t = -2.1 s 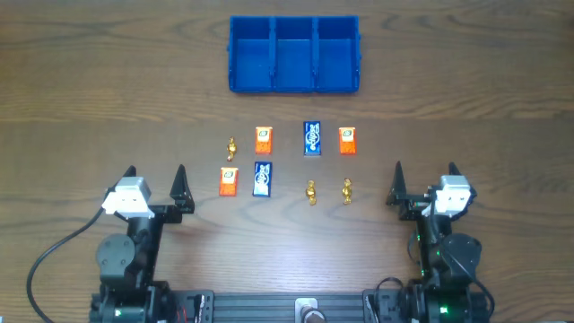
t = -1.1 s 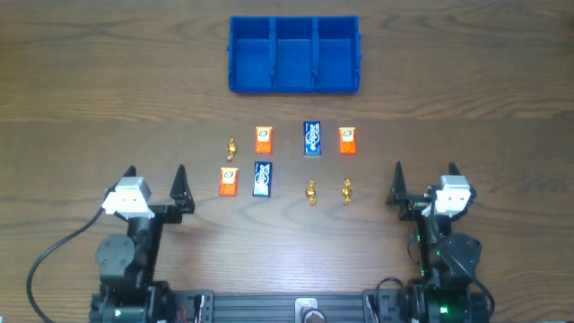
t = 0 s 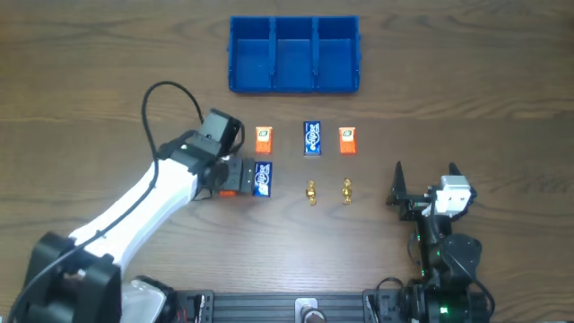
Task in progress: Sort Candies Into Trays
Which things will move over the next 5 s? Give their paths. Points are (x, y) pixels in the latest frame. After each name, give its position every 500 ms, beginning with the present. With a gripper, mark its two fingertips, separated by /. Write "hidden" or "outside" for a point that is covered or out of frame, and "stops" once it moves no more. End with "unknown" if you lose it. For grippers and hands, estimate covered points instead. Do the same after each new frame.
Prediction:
orange Tic Tac box: (229, 181) (229, 181) hidden (249, 49) (250, 50) hidden hidden (254, 77) stops
orange Tic Tac box: (264, 140) (264, 140) (264, 140) (264, 140) (264, 140) (264, 140) hidden hidden hidden (251, 63) (251, 65)
robot's left gripper: (214, 166)/(254, 171) (220, 174)/(251, 176) (233, 164)/(247, 164) (242, 42)/(256, 40) (245, 37)/(265, 37) (255, 88)/(302, 89) (252, 139)/(288, 138) (265, 137)/(281, 138) (246, 16)/(263, 14) (243, 41)/(267, 41) (342, 84)/(390, 90)

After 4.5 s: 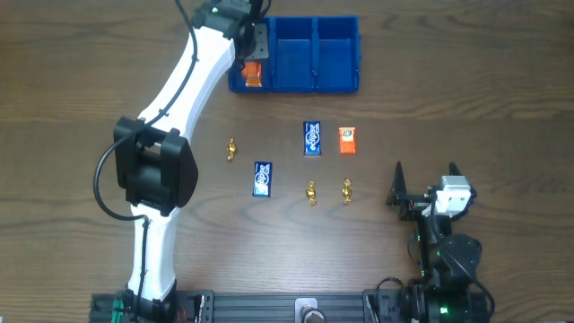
orange Tic Tac box: (347, 141) hidden hidden hidden hidden hidden (252, 58) (253, 67) stops
robot's left gripper: (243, 41)/(267, 41) (342, 84)/(390, 90) (343, 139)/(379, 142) (346, 140)/(367, 141) (350, 140)/(363, 140) (246, 26)/(261, 24) (248, 45)/(262, 45) (199, 22)/(246, 20) (122, 147)/(176, 153) (147, 160)/(194, 166) (147, 160)/(194, 166)

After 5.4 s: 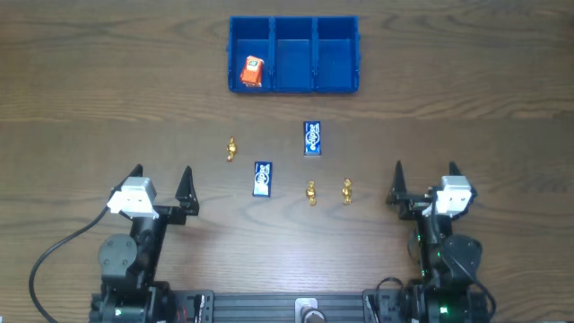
blue Eclipse gum pack: (263, 179) (263, 179) (263, 179) (263, 179) hidden hidden hidden hidden (293, 67) stops
blue Eclipse gum pack: (312, 138) (312, 138) (312, 138) (312, 138) (312, 138) (312, 138) (312, 138) (312, 138) (309, 121) (300, 77) (294, 50)
robot's right gripper: (402, 160)/(451, 161) (316, 106)/(354, 103) (237, 165)/(280, 161) (252, 171)/(275, 173) (268, 97)/(285, 98) (286, 30)/(301, 29) (278, 33)/(308, 31) (291, 133)/(323, 133) (301, 136)/(322, 138) (298, 54)/(312, 56) (290, 32)/(302, 33)

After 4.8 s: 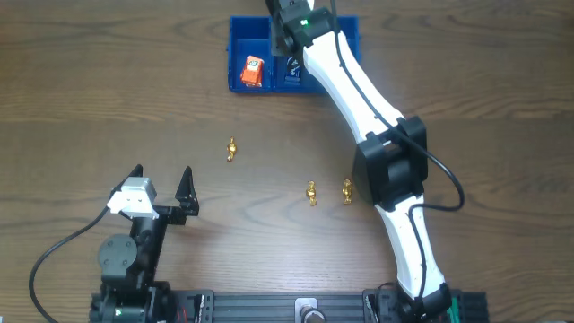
blue Eclipse gum pack: (294, 50) (295, 53) (299, 66) stops
gold-wrapped candy: (231, 149) (231, 149) (231, 149) hidden hidden hidden hidden hidden (342, 75) stops
robot's right gripper: (290, 34)/(303, 34) (284, 34)/(306, 35) (226, 98)/(254, 94) (219, 140)/(244, 140) (223, 148)/(238, 147) (230, 145)/(235, 145) (352, 23)/(358, 25) (331, 39)/(352, 41) (290, 158)/(318, 157) (299, 186)/(322, 187) (316, 179)/(320, 179)

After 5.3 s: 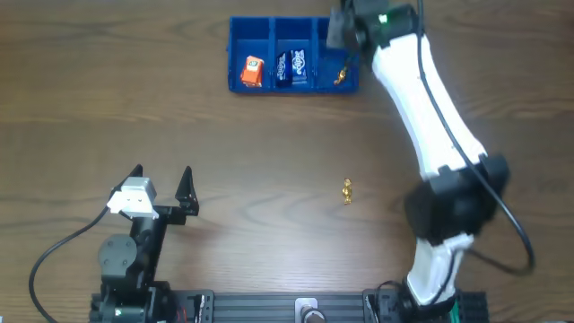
gold-wrapped candy: (347, 191) (347, 191) (347, 191) hidden hidden hidden (339, 66) stops
robot's right gripper: (348, 23)/(353, 24) (333, 42)/(349, 42) (335, 160)/(356, 160) (337, 184)/(356, 186) (342, 184)/(347, 184) (355, 33)/(360, 33) (332, 41)/(352, 42) (414, 101)/(467, 114) (407, 160)/(453, 167) (402, 160)/(453, 162) (401, 161)/(452, 161)

